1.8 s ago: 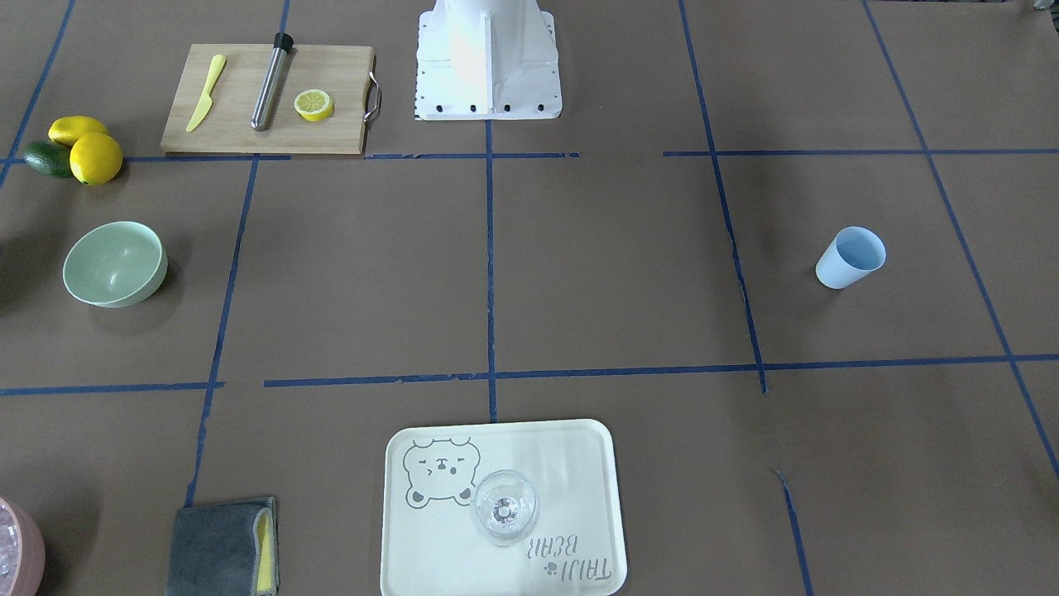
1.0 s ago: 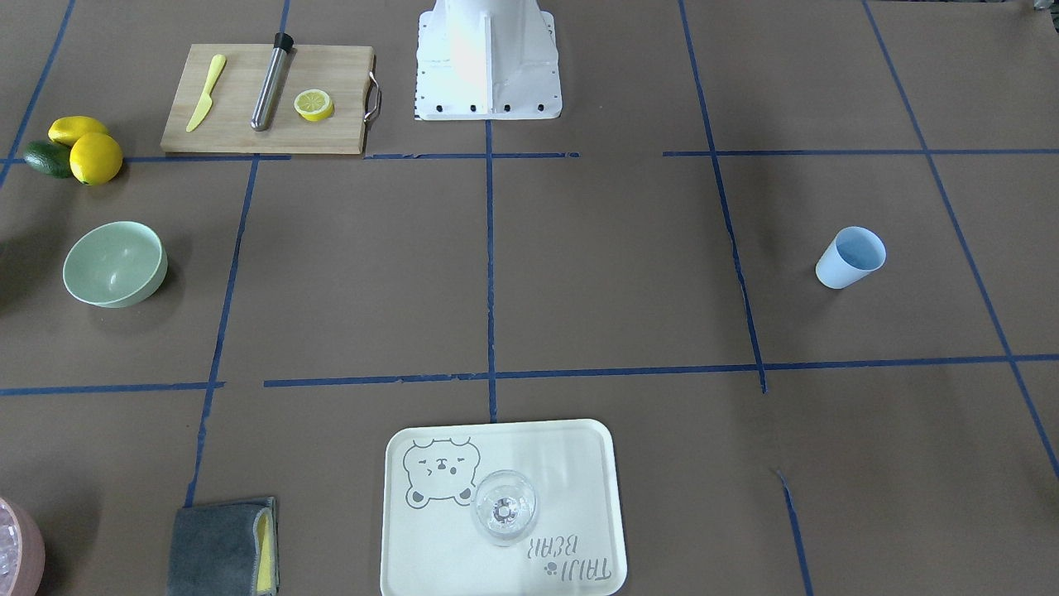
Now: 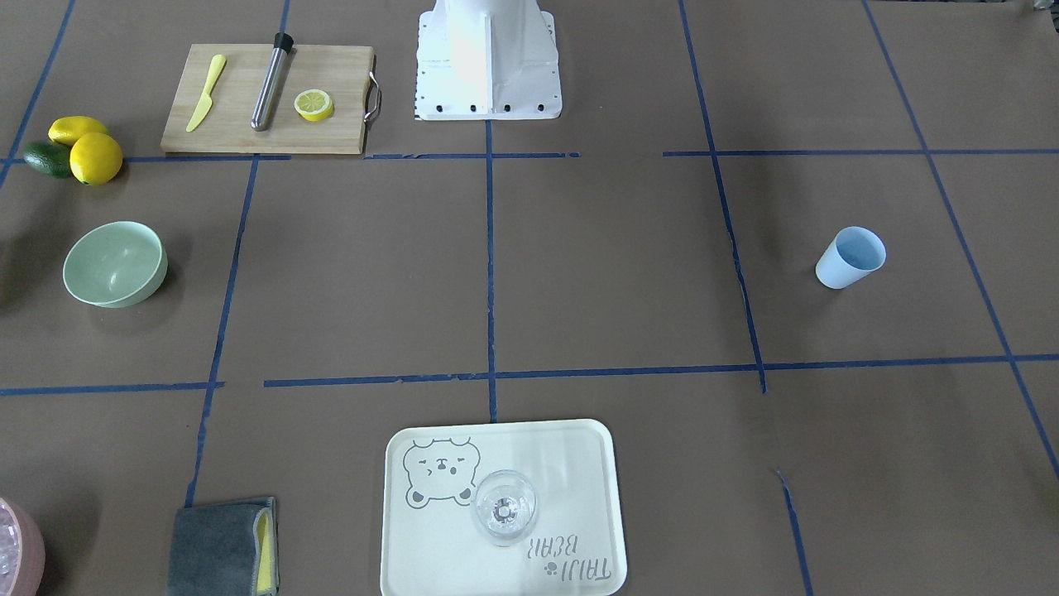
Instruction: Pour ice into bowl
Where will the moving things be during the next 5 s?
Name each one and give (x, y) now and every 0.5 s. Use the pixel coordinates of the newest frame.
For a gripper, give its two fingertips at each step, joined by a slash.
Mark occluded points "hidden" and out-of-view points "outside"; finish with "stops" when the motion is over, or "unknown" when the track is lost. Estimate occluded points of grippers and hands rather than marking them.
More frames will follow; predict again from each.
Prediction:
light green bowl: (114, 265) (114, 265) (114, 265) (114, 265) (114, 265) (116, 265) (168, 265) (221, 266) (273, 267) (368, 265) (462, 264)
robot's right gripper: outside outside outside (101, 256)/(38, 266) (99, 259)/(44, 267) (91, 268)/(74, 271) (88, 264)/(84, 265) (118, 267)/(116, 268) (252, 281)/(249, 281) (415, 273)/(412, 273) (470, 271)/(468, 271)

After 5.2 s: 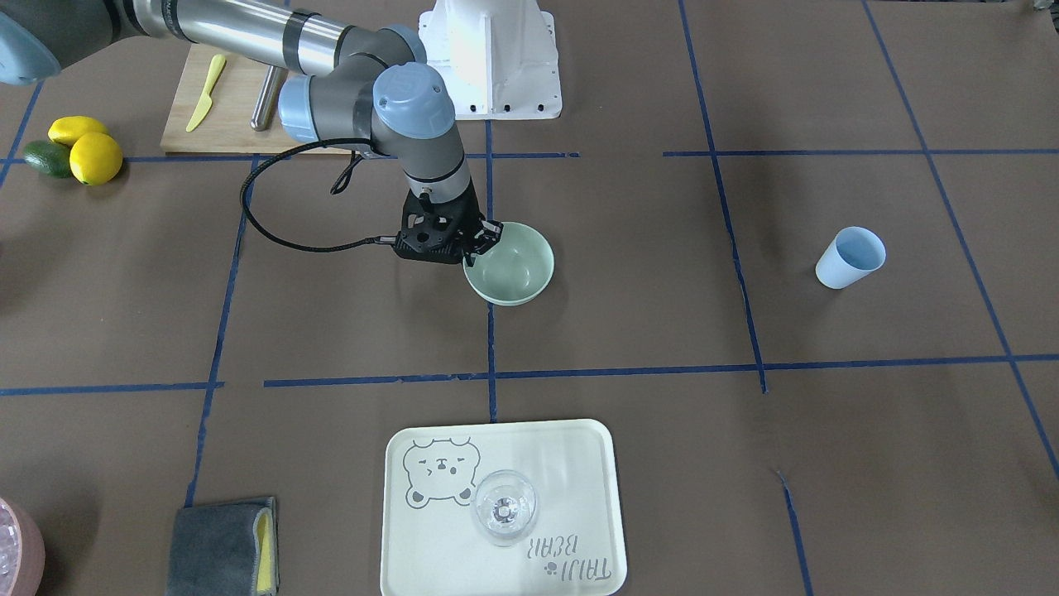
light green bowl: (508, 263) (500, 266) (491, 267) stops
robot's left gripper: outside outside outside outside outside outside outside outside outside outside/(980, 253) (983, 282)/(912, 262)
robot's right gripper: (472, 270)/(469, 269) (466, 270)/(463, 270) (454, 272)/(451, 272) (469, 275)/(430, 270) (415, 291)/(352, 284) (238, 286)/(163, 289) (15, 268)/outside outside stops

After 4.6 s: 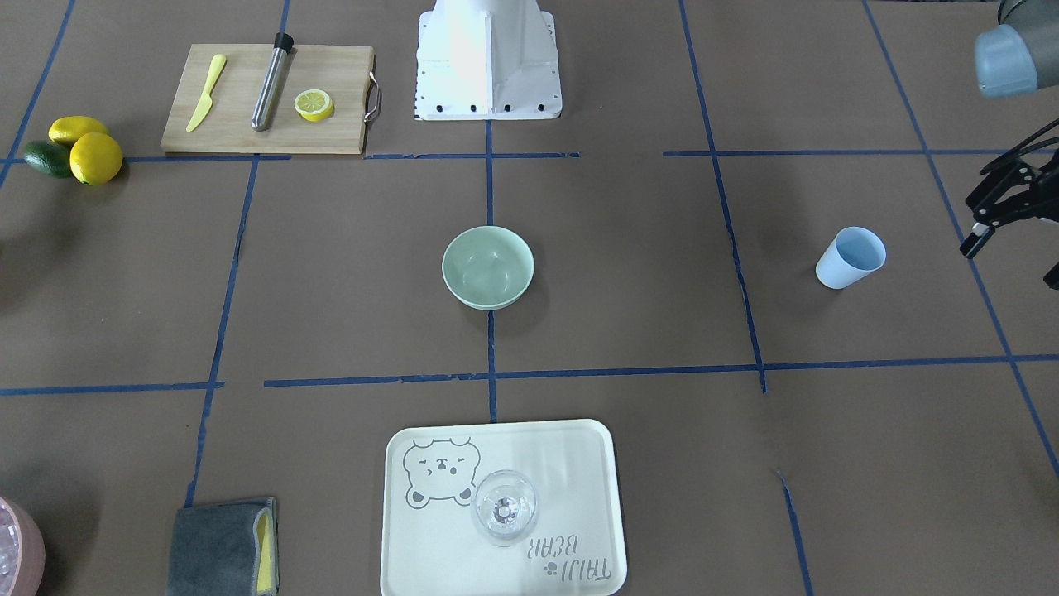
robot's left gripper: (1049, 283)/(970, 255) (977, 282)/(907, 263) (962, 270)/(893, 258) (943, 258)/(877, 256) (929, 253)/(866, 254) (915, 250)/(855, 252) (911, 250)/(852, 253) (899, 249)/(842, 251) (892, 249)/(836, 251) (881, 255)/(826, 257) (873, 260)/(819, 262)

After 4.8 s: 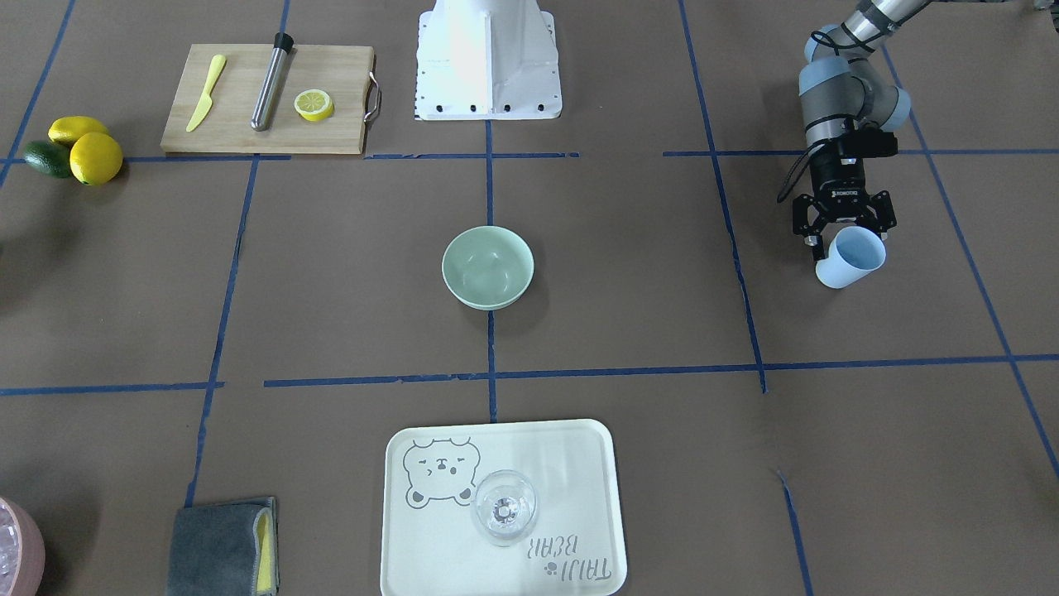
light blue cup: (849, 258) (849, 258) (849, 258) (850, 258) (852, 258) (835, 259) (803, 261) (724, 265) (644, 270) (578, 271) (571, 258)
robot's left gripper: (877, 258)/(822, 261) (873, 261)/(818, 264) (873, 262)/(819, 265) (876, 263)/(822, 267) (870, 269)/(830, 271) (863, 266)/(824, 265) (826, 278)/(780, 274) (748, 298)/(701, 287) (646, 309)/(599, 298) (599, 286)/(556, 280) (571, 253)/(542, 258)

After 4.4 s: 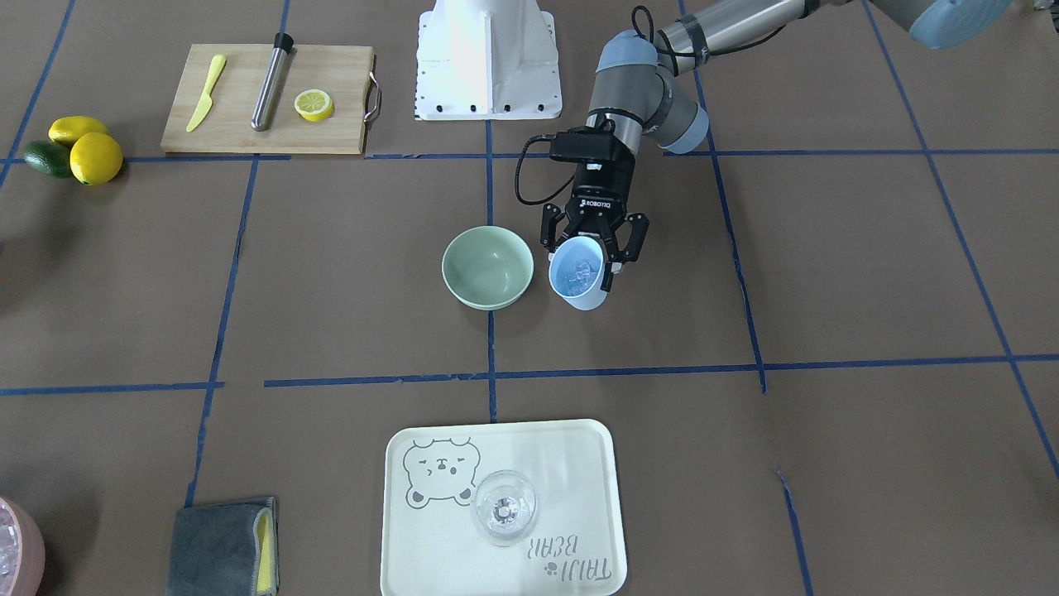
light blue cup: (579, 273) (572, 260) (565, 247) (558, 237) (555, 239) (552, 241) (556, 248) (563, 257) (616, 260) (679, 263) (749, 267)
ice cubes: (579, 276) hidden hidden hidden hidden (485, 278) stops
robot's left gripper: (604, 292)/(560, 285) (574, 257)/(543, 260) (568, 237)/(555, 251) (554, 240)/(560, 255) (549, 246)/(566, 260) (542, 245)/(565, 258) (542, 242)/(563, 256) (557, 248)/(563, 268) (635, 327)/(629, 336) (691, 314)/(662, 304) (775, 283)/(728, 265)

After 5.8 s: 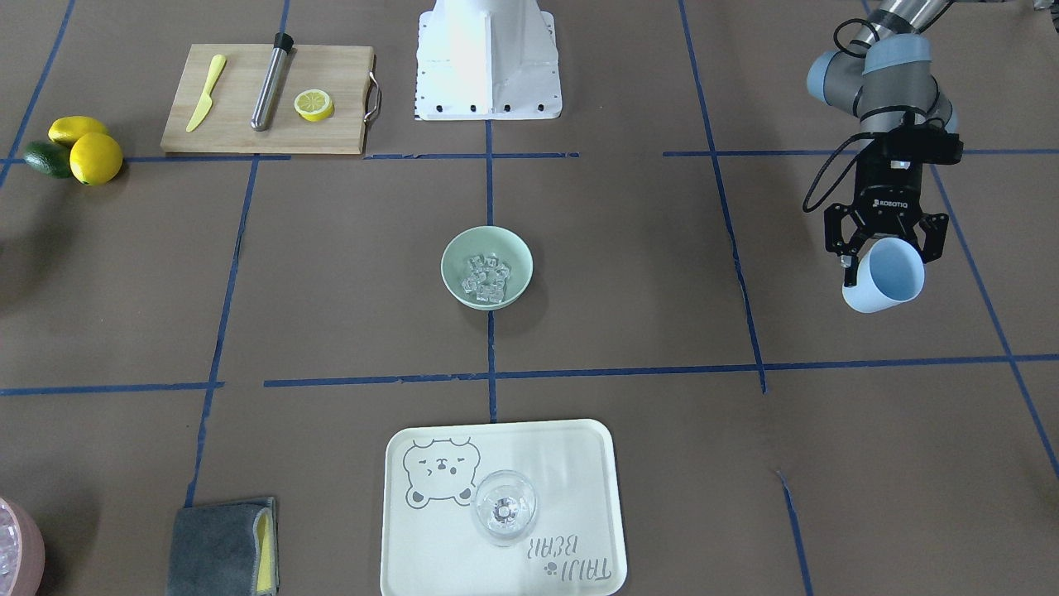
light blue cup: (882, 275) (877, 273) (873, 272) (868, 268) (863, 260) stops
robot's left gripper: (905, 292)/(852, 287) (886, 288)/(841, 286) (890, 283)/(847, 284) (898, 275)/(856, 276) (887, 268)/(845, 269) (878, 265)/(836, 265) (896, 255)/(840, 257) (908, 245)/(852, 247) (890, 236)/(827, 233) (913, 267)/(841, 258) (987, 301)/(908, 284)

